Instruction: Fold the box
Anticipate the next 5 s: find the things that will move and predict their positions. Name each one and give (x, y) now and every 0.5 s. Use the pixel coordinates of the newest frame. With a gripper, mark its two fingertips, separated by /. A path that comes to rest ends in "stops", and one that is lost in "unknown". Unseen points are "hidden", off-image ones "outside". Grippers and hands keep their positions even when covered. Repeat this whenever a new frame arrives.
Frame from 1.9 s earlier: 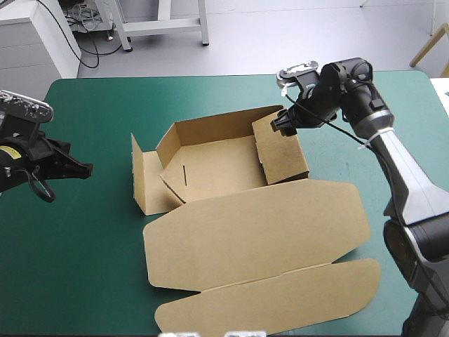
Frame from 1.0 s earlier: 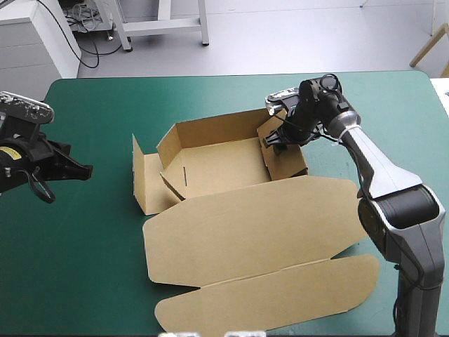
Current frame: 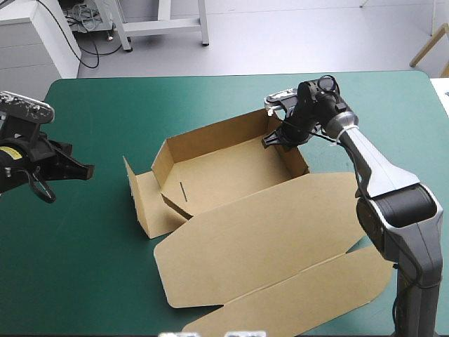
brown cardboard box: (260, 228) (282, 199) (320, 176) (331, 200) (309, 194) (298, 189) (299, 185) (294, 182) (289, 180) (275, 174) (281, 174)
left gripper: (69, 150)/(67, 164) (72, 153)/(69, 167) (70, 155)/(67, 169) (68, 159)/(65, 172) (108, 171)/(106, 180) (139, 170)/(138, 175) (154, 152)/(154, 156) (157, 145)/(157, 149) (160, 137)/(161, 142) (157, 130)/(162, 135) (154, 125)/(164, 134)
right gripper: (285, 148)/(292, 145) (320, 112)/(327, 109) (382, 92)/(389, 89) (404, 112)/(411, 109) (377, 109)/(385, 106) (364, 105)/(373, 102) (368, 101)/(377, 98) (365, 99)/(373, 96) (362, 97)/(370, 94) (344, 92)/(352, 90) (331, 92)/(339, 89)

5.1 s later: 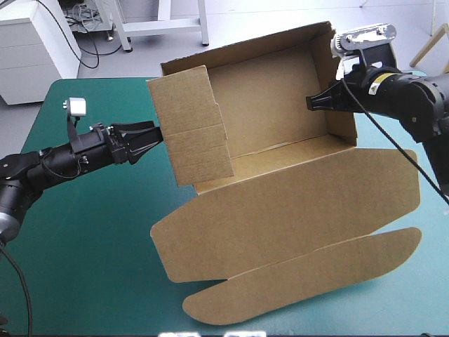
brown cardboard box: (282, 174) (277, 172) (276, 164) (270, 145) (267, 134) (271, 131) (263, 157) (256, 190) (251, 216) (248, 222) (245, 227)
left gripper: (154, 125)/(164, 134) (165, 128)/(177, 141) (177, 118)/(192, 134) (180, 90)/(207, 99) (175, 82)/(198, 78) (178, 81)/(187, 80) (179, 98)/(185, 98) (182, 122)/(189, 123) (186, 144)/(193, 144) (187, 151)/(193, 152) (180, 154)/(191, 158)
right gripper: (330, 92)/(338, 89) (324, 90)/(333, 87) (326, 87)/(334, 85) (329, 78)/(337, 77) (327, 71)/(335, 69) (327, 70)/(336, 69) (320, 89)/(328, 87) (308, 112)/(315, 111) (298, 134)/(304, 133) (294, 144)/(300, 143) (290, 150)/(301, 148)

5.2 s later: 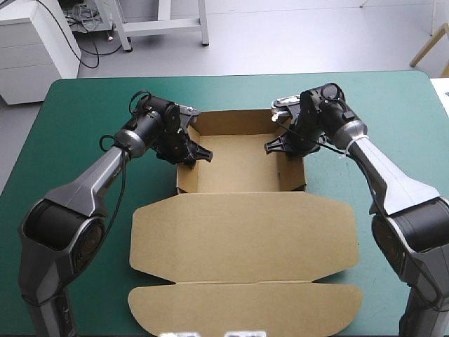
brown cardboard box: (245, 230) (245, 225) (245, 225) (245, 225) (245, 225) (245, 226) (263, 220) (308, 204) (353, 188) (371, 184) (374, 185)
left gripper: (175, 157)/(191, 163) (167, 139)/(192, 144) (157, 114)/(181, 120) (135, 109)/(152, 114) (103, 176)/(110, 185) (89, 240)/(83, 255) (85, 240)/(78, 256) (84, 238)/(78, 254) (84, 236)/(77, 253) (82, 238)/(76, 254) (81, 242)/(75, 258)
right gripper: (288, 154)/(303, 151) (282, 156)/(306, 151) (285, 146)/(309, 140) (287, 142)/(312, 136) (283, 147)/(307, 141) (282, 154)/(300, 150) (308, 150)/(315, 148) (360, 140)/(367, 139) (412, 130)/(419, 130) (427, 128)/(440, 131) (420, 131)/(444, 136)

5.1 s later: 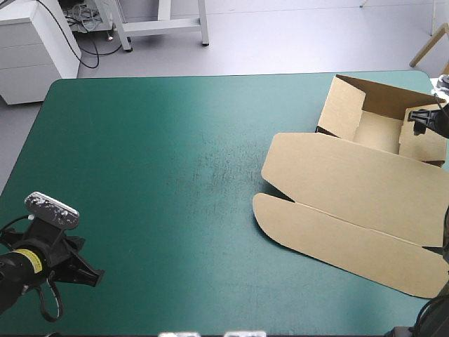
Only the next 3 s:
left gripper: (81, 242)/(74, 258) (81, 242)/(75, 258) (81, 242)/(75, 258) (75, 257)/(70, 272) (69, 272)/(65, 286) (70, 281)/(66, 294) (76, 286)/(72, 298)
right gripper: (418, 131)/(444, 137) (421, 119)/(446, 125) (417, 109)/(442, 116) (392, 163)/(417, 162) (367, 218)/(391, 209) (359, 243)/(382, 231) (360, 252)/(384, 240)

